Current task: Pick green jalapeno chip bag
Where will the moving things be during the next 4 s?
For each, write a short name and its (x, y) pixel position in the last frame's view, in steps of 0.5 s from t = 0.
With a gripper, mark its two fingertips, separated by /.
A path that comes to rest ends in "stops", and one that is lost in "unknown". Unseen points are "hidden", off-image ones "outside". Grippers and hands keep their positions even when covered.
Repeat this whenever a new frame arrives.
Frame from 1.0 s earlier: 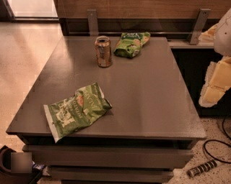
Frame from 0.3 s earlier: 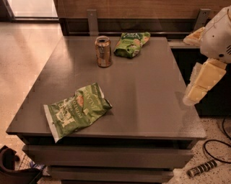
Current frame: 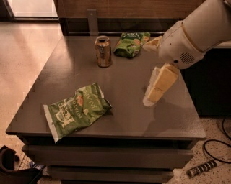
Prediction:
green jalapeno chip bag: (76, 111) (76, 111) (76, 111) (76, 111) (76, 111) (72, 114) (71, 112) (72, 110) (74, 99)
robot gripper with yellow fingers: (148, 103)/(144, 47) (110, 108)/(107, 49) (86, 113)/(83, 52) (82, 120)/(80, 62) (77, 134)/(74, 82) (70, 132)/(68, 98) (69, 125)/(67, 110) (69, 123)/(68, 110) (70, 112)/(69, 100)

